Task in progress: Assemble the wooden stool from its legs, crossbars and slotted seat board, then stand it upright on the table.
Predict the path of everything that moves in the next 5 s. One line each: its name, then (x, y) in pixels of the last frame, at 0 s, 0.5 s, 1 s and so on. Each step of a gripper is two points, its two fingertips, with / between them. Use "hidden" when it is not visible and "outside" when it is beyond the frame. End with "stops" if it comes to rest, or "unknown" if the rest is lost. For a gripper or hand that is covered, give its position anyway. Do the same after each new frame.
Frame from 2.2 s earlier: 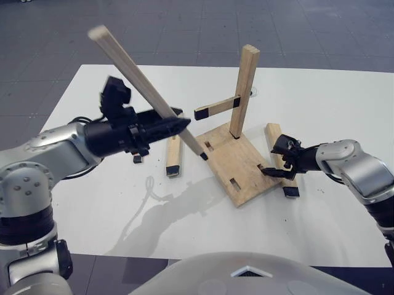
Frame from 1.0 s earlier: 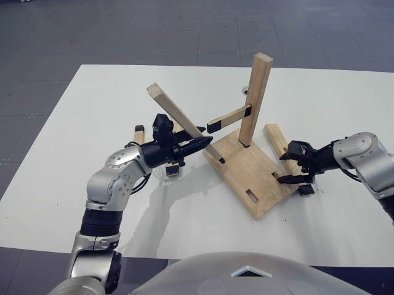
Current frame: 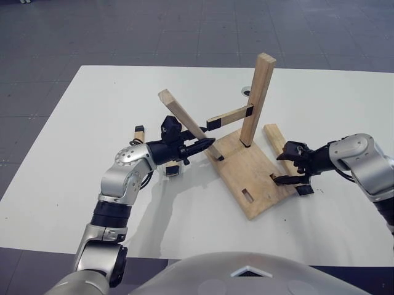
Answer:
slotted wooden seat board: (249, 172) (245, 173) (244, 174) (244, 176) (244, 184) (245, 183) stops
long wooden stool leg: (256, 100) (254, 100) (255, 101) (257, 103) (262, 112) (268, 113) (265, 112) (262, 110) (263, 111) (264, 111) (268, 112)
long wooden stool leg: (191, 125) (190, 124) (192, 123) (194, 122) (197, 127) (201, 128) (198, 129) (195, 129) (197, 128) (198, 129) (201, 130)
short black-tipped wooden crossbar: (230, 117) (227, 117) (227, 118) (228, 119) (229, 128) (234, 129) (231, 129) (228, 128) (230, 128) (230, 129) (234, 130)
left gripper: (207, 129)/(215, 140) (206, 129)/(214, 141) (206, 129)/(215, 141) (206, 128)/(215, 141) (208, 134)/(217, 148) (211, 134)/(220, 149) (208, 135)/(219, 149) (206, 135)/(217, 149) (207, 135)/(219, 149) stops
right gripper: (273, 179)/(276, 159) (264, 175)/(270, 154) (263, 141)/(271, 125) (261, 107)/(273, 96) (249, 108)/(267, 98) (255, 106)/(273, 97) (290, 113)/(313, 111) (270, 81)/(291, 77) (271, 16)/(287, 15) (224, 88)/(229, 82) (245, 113)/(249, 106)

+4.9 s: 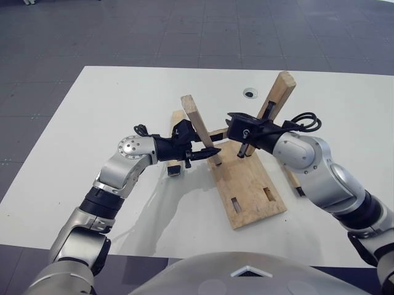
slotted wooden seat board: (246, 181) (246, 181) (244, 181) (242, 182) (241, 185) (245, 187) (247, 187) (244, 181) (242, 176) stops
long wooden stool leg: (268, 112) (268, 112) (265, 112) (265, 114) (268, 118) (270, 119) (267, 119) (272, 115) (272, 111) (272, 111) (268, 104)
long wooden stool leg: (201, 130) (201, 130) (197, 129) (196, 128) (199, 128) (201, 131) (201, 135) (205, 125) (206, 117) (206, 117) (200, 114)
short black-tipped wooden crossbar: (234, 130) (234, 130) (230, 130) (229, 131) (232, 133) (234, 135) (233, 137) (237, 129) (238, 124) (238, 124) (234, 119)
left gripper: (211, 135)/(222, 149) (211, 135)/(222, 149) (207, 135)/(218, 149) (206, 135)/(217, 149) (208, 135)/(218, 151) (210, 141)/(219, 157) (206, 150)/(212, 171) (189, 92)/(200, 114) (165, 15)/(181, 16) outside (246, 73)/(263, 73)
right gripper: (226, 120)/(228, 113) (321, 87)/(333, 80) (302, 102)/(311, 94) (263, 140)/(265, 133) (262, 173)/(262, 166) (238, 195)/(237, 180) (247, 209)/(242, 180) (241, 205)/(241, 171) (234, 189)/(242, 159) (232, 187)/(241, 157) (230, 185)/(239, 154)

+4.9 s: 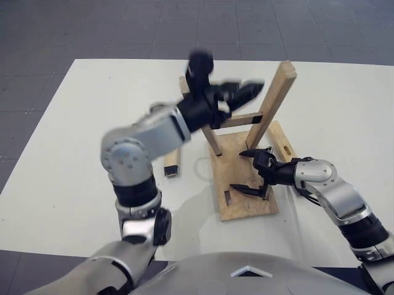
slotted wooden seat board: (243, 175) (236, 168) (236, 168) (237, 167) (240, 166) (245, 146) (247, 141) stops
long wooden stool leg: (270, 105) (259, 99) (259, 99) (261, 97) (263, 97) (269, 78) (275, 76) stops
long wooden stool leg: (201, 116) (198, 107) (198, 107) (197, 107) (202, 107) (213, 88) (217, 81) stops
short black-tipped wooden crossbar: (236, 121) (228, 112) (228, 112) (229, 112) (233, 112) (241, 92) (246, 86) stops
left gripper: (246, 84)/(263, 84) (247, 32)/(260, 29) outside (205, 27)/(229, 23) (209, 40)/(234, 33) outside (103, 88)/(132, 84) (120, 150)/(139, 147) (126, 149)/(145, 146) (130, 146)/(154, 144) (137, 148)/(147, 146)
right gripper: (230, 185)/(239, 154) (231, 183)/(242, 153) (231, 182)/(242, 152) (229, 181)/(239, 151) (228, 174)/(242, 146) (223, 137)/(246, 119) (218, 120)/(246, 105) (217, 100)/(250, 86) (214, 102)/(247, 89) (214, 101)/(247, 89) (214, 93)/(248, 82)

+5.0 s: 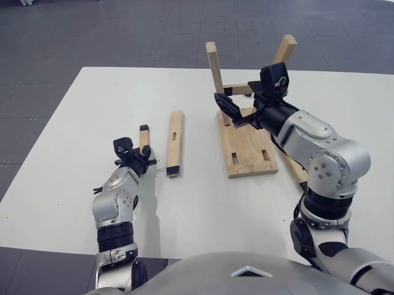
short black-tipped wooden crossbar: (145, 144) (160, 52) (215, 45) (213, 47) (215, 49) (268, 66) (300, 117) (308, 123) (311, 125) (314, 130) (317, 128)
long wooden stool leg: (292, 155) (292, 155) (292, 155) (292, 155) (292, 155) (292, 155) (292, 155) (293, 155) (297, 154) (302, 153) (305, 149)
left gripper: (137, 148)/(147, 146) (150, 62)/(166, 65) (202, 53)/(218, 61) (201, 57)/(216, 64) (196, 54)/(215, 61) (187, 50)/(211, 56) (186, 66)/(209, 72) (189, 73)/(211, 78) (190, 74)/(213, 79) stops
right gripper: (214, 93)/(248, 82) (211, 22)/(227, 38) (199, 0)/(217, 26) (206, 8)/(218, 27) (213, 17)/(222, 30) (267, 39)/(277, 44) (300, 101)/(309, 97) (309, 108)/(318, 104) (312, 111)/(321, 108) (315, 117)/(324, 114) (318, 117)/(327, 114)

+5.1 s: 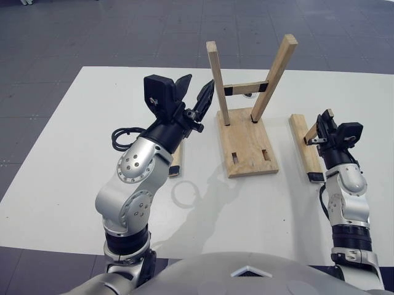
short black-tipped wooden crossbar: (318, 127) (318, 126) (322, 124) (322, 124) (322, 124) (320, 124) (320, 124) (318, 126) (317, 127) (322, 131) (332, 143)
right gripper: (319, 115)/(328, 112) (317, 115)/(327, 111) (308, 127)/(326, 128) (321, 91)/(343, 92) (344, 45)/(370, 46) (336, 55)/(360, 56) (356, 11)/(381, 12) (328, 81)/(349, 83) (322, 94)/(349, 95) (311, 120)/(346, 120) (299, 150)/(332, 148)

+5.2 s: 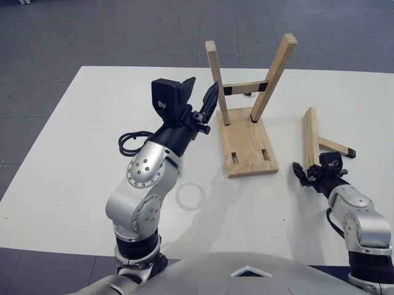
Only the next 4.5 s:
short black-tipped wooden crossbar: (336, 147) (336, 145) (337, 142) (336, 143) (368, 96) hidden hidden (244, 9) (251, 15) (255, 18)
long wooden stool leg: (312, 143) (313, 141) (314, 140) (313, 139) (343, 97) (305, 39) (249, 27) (218, 41) (209, 46) (207, 52)
left gripper: (196, 77)/(218, 81) (195, 80)/(216, 84) (194, 82)/(215, 86) (194, 82)/(215, 86) (197, 85)/(216, 88) (208, 69)/(218, 59) (217, 54)/(222, 35) (220, 52)/(229, 27) (222, 52)/(230, 38) (223, 60)/(230, 51)
right gripper: (294, 162)/(326, 160) (301, 154)/(328, 153) (309, 146)/(330, 146) (306, 153)/(325, 153) (334, 126)/(352, 125) (306, 77)/(325, 71) (262, 69)/(282, 59) (244, 88)/(261, 76) (242, 99)/(259, 89) (242, 105)/(258, 94)

